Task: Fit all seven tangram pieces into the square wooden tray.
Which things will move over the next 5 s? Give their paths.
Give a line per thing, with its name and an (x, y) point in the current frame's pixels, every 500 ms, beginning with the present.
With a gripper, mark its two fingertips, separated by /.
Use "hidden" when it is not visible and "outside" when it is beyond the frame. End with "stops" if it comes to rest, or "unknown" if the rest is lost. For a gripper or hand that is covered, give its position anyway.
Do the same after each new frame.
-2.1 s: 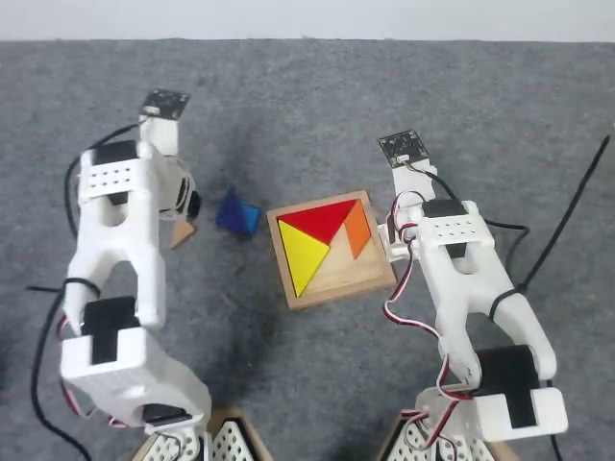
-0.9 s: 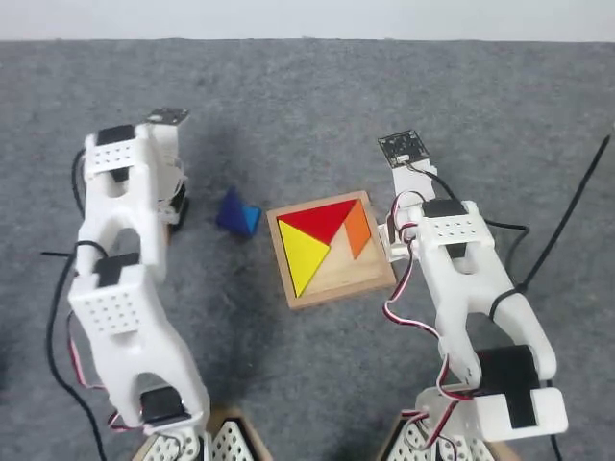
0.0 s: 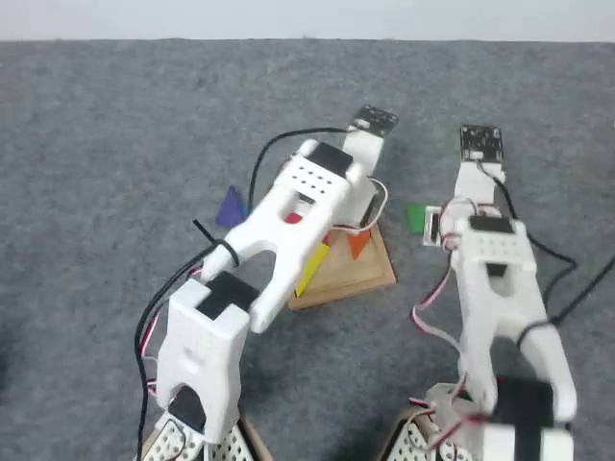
left gripper: (327, 224)/(347, 233) (330, 227)/(351, 237) (321, 215)/(346, 225) (308, 207)/(333, 216) (295, 198)/(319, 206) (279, 187)/(304, 194) (253, 194)/(277, 200) (209, 230)/(234, 232) (200, 236)/(225, 237) stops
right gripper: (449, 237)/(473, 237) (450, 242)/(476, 244) (444, 241)/(474, 244) (442, 241)/(473, 243) (439, 241)/(471, 242) (435, 242)/(468, 241) (428, 237)/(463, 234) (417, 220)/(452, 216) (404, 221)/(440, 213) (406, 222)/(437, 215) (401, 225)/(432, 217)

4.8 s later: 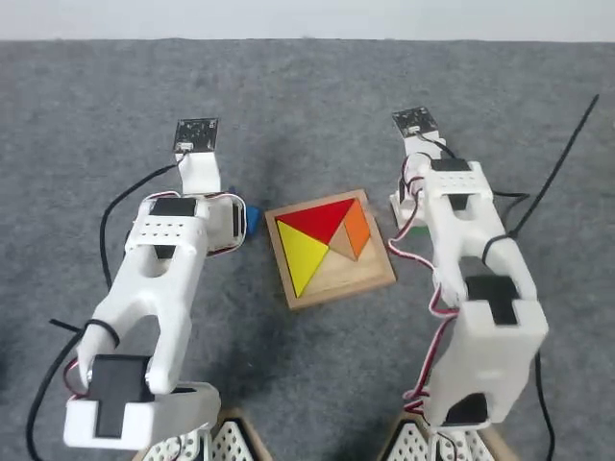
small tan triangle: (342, 243) (342, 243) hidden hidden hidden hidden hidden (353, 215) (354, 221) (355, 231) (357, 241)
green square: (422, 220) hidden hidden hidden hidden (348, 242) (349, 241) (350, 240) (349, 246) (347, 255) (346, 264)
square wooden tray: (330, 249) (330, 249) (330, 248) (332, 240) (339, 226) (340, 226) (340, 226) (340, 226) (341, 231) (343, 239) (344, 247)
large red triangle: (321, 220) (321, 220) (321, 219) (322, 212) (326, 199) (326, 199) (327, 199) (327, 199) (330, 203) (334, 211) (339, 218)
large yellow triangle: (302, 254) (302, 254) (302, 253) (306, 246) (314, 233) (315, 233) (315, 233) (315, 233) (315, 236) (315, 242) (314, 247)
orange parallelogram: (357, 229) (357, 229) hidden (359, 216) (364, 199) (364, 199) (364, 199) (364, 199) (367, 206) (371, 219) (375, 231)
left gripper: (200, 236)/(225, 237) (200, 236)/(225, 237) (200, 236)/(225, 237) (200, 236)/(225, 237) (200, 236)/(225, 237) (200, 236)/(225, 237) (200, 236)/(225, 237) (200, 236)/(225, 237) (195, 233)/(221, 233) (188, 227)/(214, 226) (180, 220)/(207, 220)
right gripper: (406, 222)/(438, 215) (383, 236)/(413, 224) (332, 268)/(358, 248) (332, 269)/(356, 247) (334, 261)/(358, 240) (342, 260)/(367, 240) (347, 255)/(373, 236) (366, 239)/(391, 224) (378, 239)/(403, 226) (380, 253)/(405, 241) (382, 266)/(407, 256)

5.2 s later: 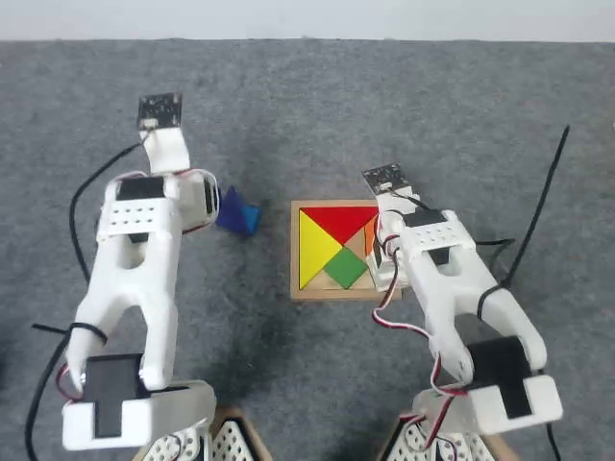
small light blue triangle: (250, 217) (250, 217) (239, 220) (231, 218) (234, 216) (238, 216) (241, 225) (235, 227) (228, 230) (221, 231) (212, 229)
dark blue triangle: (232, 213) (232, 213) (224, 221) (219, 220) (214, 223) (205, 229) (204, 230) hidden hidden hidden hidden
left gripper: (177, 218)/(204, 217) (229, 197)/(261, 202) (220, 214)/(249, 220) (213, 215)/(244, 220) (220, 210)/(250, 215) (228, 206)/(257, 213) (230, 206)/(256, 220) (223, 212)/(250, 228) (217, 218)/(244, 235) (210, 222)/(237, 239) (202, 221)/(229, 238)
right gripper: (383, 272)/(407, 262) (411, 265)/(435, 259) (417, 260)/(441, 255) stops

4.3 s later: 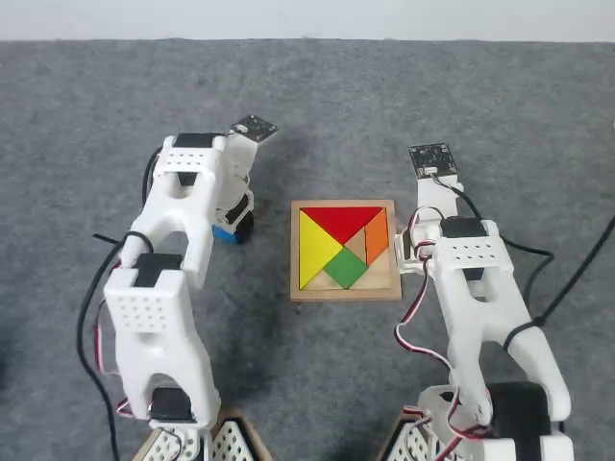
small light blue triangle: (224, 231) (215, 230) (207, 228) (202, 224) (204, 216) (231, 209) hidden hidden hidden hidden (313, 279)
left gripper: (213, 222)/(240, 240) (206, 221)/(232, 238) (198, 220)/(224, 236) (194, 217)/(219, 232) (196, 209)/(217, 223) (224, 201)/(244, 214) (282, 239)/(292, 257) (315, 270)/(316, 291) (310, 269)/(314, 290) (308, 267)/(314, 290) (312, 258)/(317, 282)
right gripper: (417, 259)/(441, 255) (417, 259)/(441, 255) (417, 259)/(441, 255) (417, 259)/(441, 255) (417, 259)/(441, 255) (432, 257)/(456, 254) (449, 264)/(473, 264) (455, 271)/(479, 272) (462, 269)/(486, 272) (460, 269)/(484, 273) (456, 270)/(480, 273)

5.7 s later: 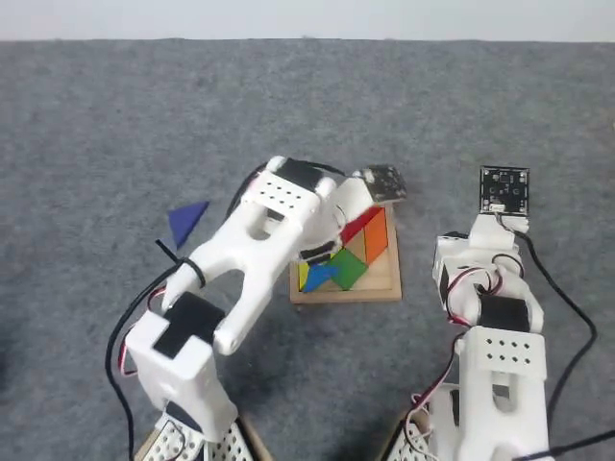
dark blue triangle: (185, 220) (185, 220) (185, 220) hidden hidden hidden (183, 220) (180, 220) (174, 224) (168, 228) (165, 228)
left gripper: (304, 239)/(312, 262) (312, 244)/(321, 266) (321, 248)/(330, 270) (289, 233)/(303, 253) (247, 213)/(268, 230) (206, 198)/(233, 213) (172, 206)/(199, 220) (164, 208)/(191, 221) (152, 213)/(179, 225) (137, 218)/(165, 228) (144, 221)/(173, 232)

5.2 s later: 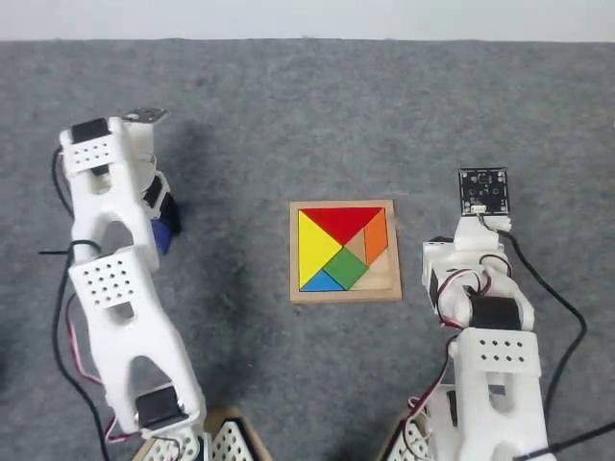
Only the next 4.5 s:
dark blue triangle: (164, 228) (177, 217) (189, 214) (191, 217) hidden (332, 256) (340, 261) (357, 268) (359, 267) (366, 273)
left gripper: (147, 223)/(176, 233) (161, 204)/(186, 216) (175, 204)/(199, 218) (181, 210)/(204, 224) (261, 225)/(283, 240) (311, 238)/(332, 254) (334, 247)/(355, 263) (346, 244)/(370, 263) (322, 233)/(347, 251) (331, 249)/(354, 267)
right gripper: (446, 273)/(470, 273) (446, 273)/(470, 273) (446, 273)/(470, 273) (446, 273)/(470, 273) (457, 278)/(481, 280) (483, 295)/(507, 301) (497, 305)/(520, 313) stops

